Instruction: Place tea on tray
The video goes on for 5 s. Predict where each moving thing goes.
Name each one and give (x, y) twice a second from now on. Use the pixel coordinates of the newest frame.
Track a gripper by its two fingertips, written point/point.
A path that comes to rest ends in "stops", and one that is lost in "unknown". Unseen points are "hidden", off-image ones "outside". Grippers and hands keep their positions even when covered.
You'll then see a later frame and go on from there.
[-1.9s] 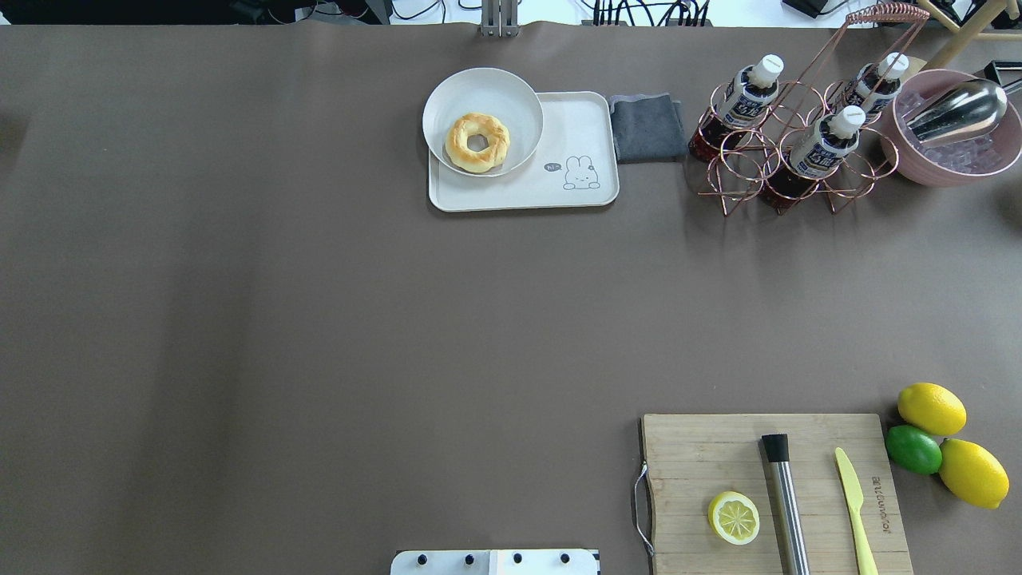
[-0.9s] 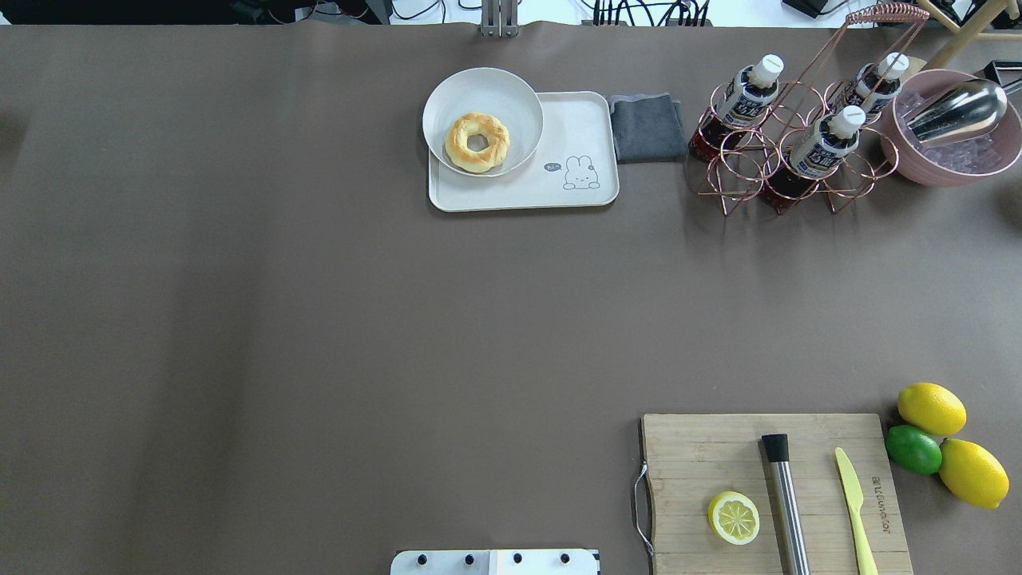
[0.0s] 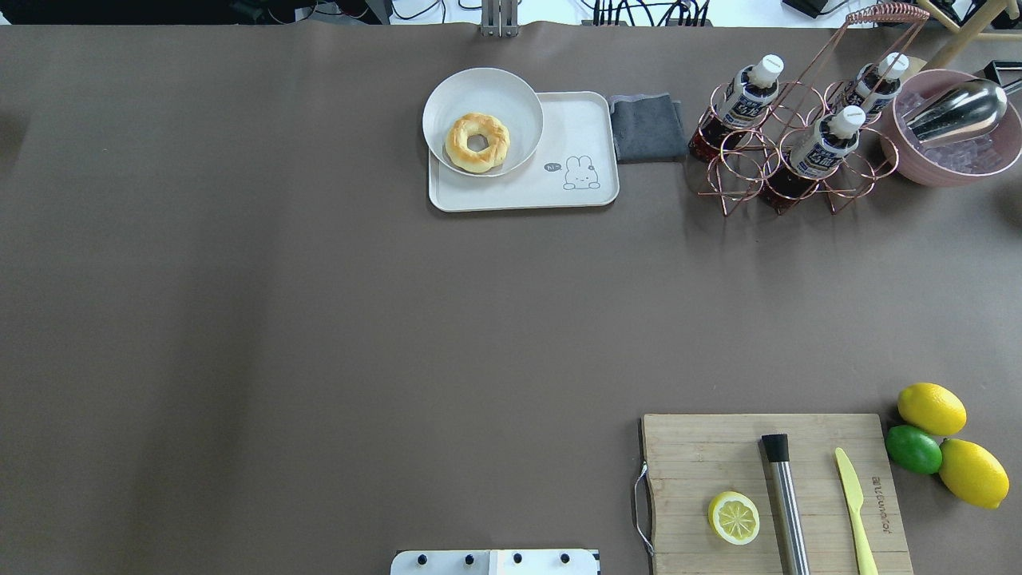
robot's right gripper: outside outside outside outside outside (893, 121)/(966, 119) (837, 101)/(901, 104) (825, 100)/(883, 103) (821, 106)/(876, 108) (822, 114)/(870, 115) (828, 116)/(854, 117)

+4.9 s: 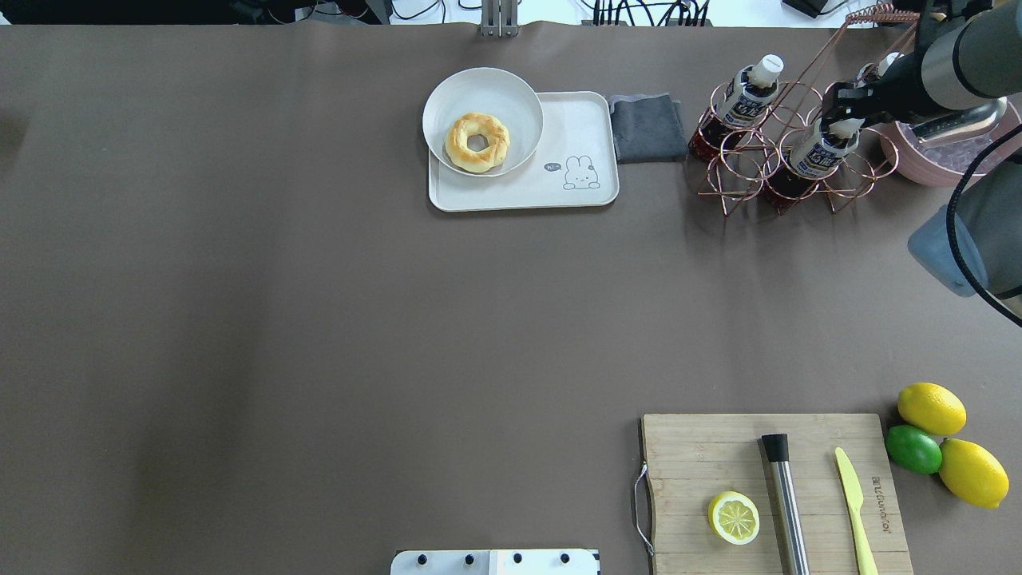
tea bottle with white cap: (811, 158) (827, 141) (837, 113) (835, 87) (704, 159) (587, 225) (521, 270) (461, 312) stops
robot's right gripper: (828, 116)/(854, 117) (844, 102)/(867, 103) (883, 63)/(909, 64) (882, 15)/(912, 16) (743, 69)/(772, 70) (588, 176)/(617, 177) (474, 252)/(502, 254) (455, 285)/(482, 286) (448, 285)/(474, 286) (437, 282)/(486, 285) (451, 246)/(527, 256)

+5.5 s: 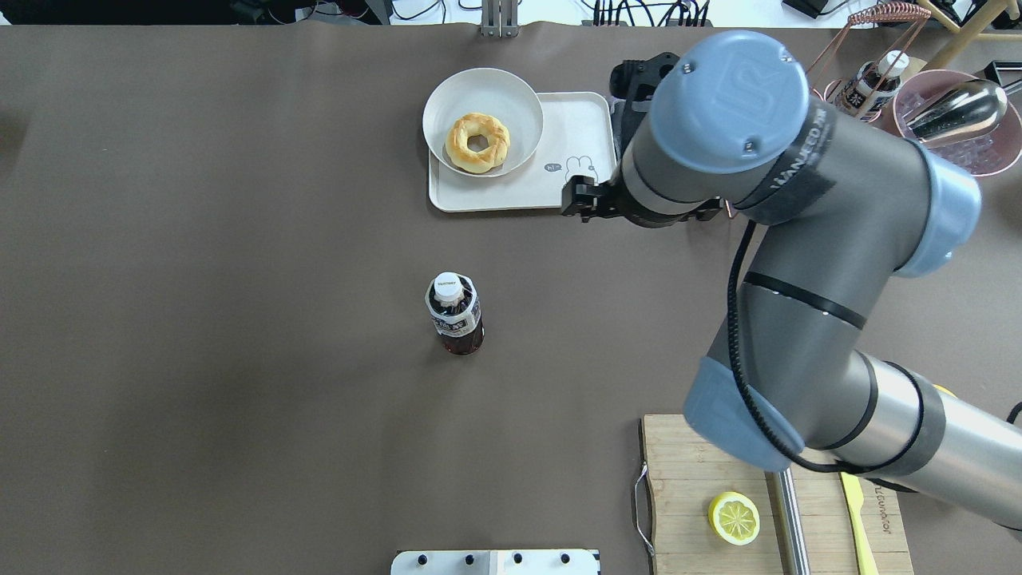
tea bottle with white cap: (455, 313) (455, 313) (455, 313) (455, 313) (455, 313) (455, 313) (457, 313) (458, 313) (458, 312) (465, 305) (494, 270)
robot's left gripper: outside (155, 157)/(209, 176) (313, 223)/(379, 235) (399, 288)/(472, 299) (404, 278)/(477, 289) (410, 285)/(479, 293) (429, 291)/(484, 299) (432, 287)/(480, 293) (427, 279)/(474, 284) (440, 279)/(465, 281) (463, 231)/(490, 234)
robot's right gripper: (572, 217)/(648, 220) (710, 209)/(779, 201) (866, 218)/(929, 202) (989, 237)/outside outside outside outside outside outside outside outside

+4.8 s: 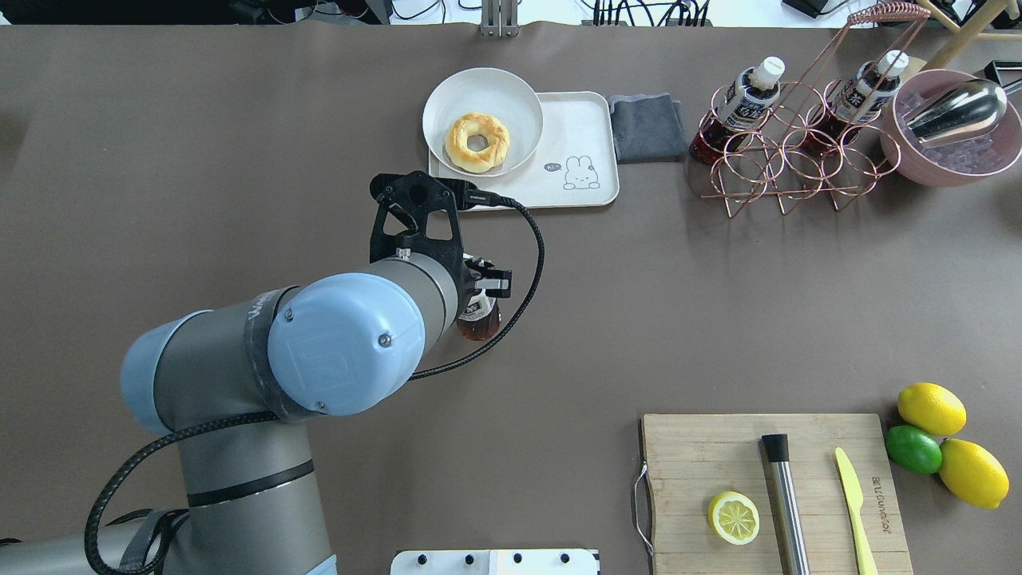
tea bottle with white cap: (473, 297) (522, 234) hidden hidden hidden hidden hidden (583, 118) stops
robot's left gripper: (449, 260)/(475, 263) (509, 184)/(537, 185) (578, 90)/(605, 92) (596, 65)/(620, 66) (595, 62)/(618, 63) (597, 65)/(620, 66) (593, 71)/(616, 72) (584, 70)/(613, 74) (537, 33)/(604, 38) (360, 57)/(427, 74) (67, 73)/(128, 113)

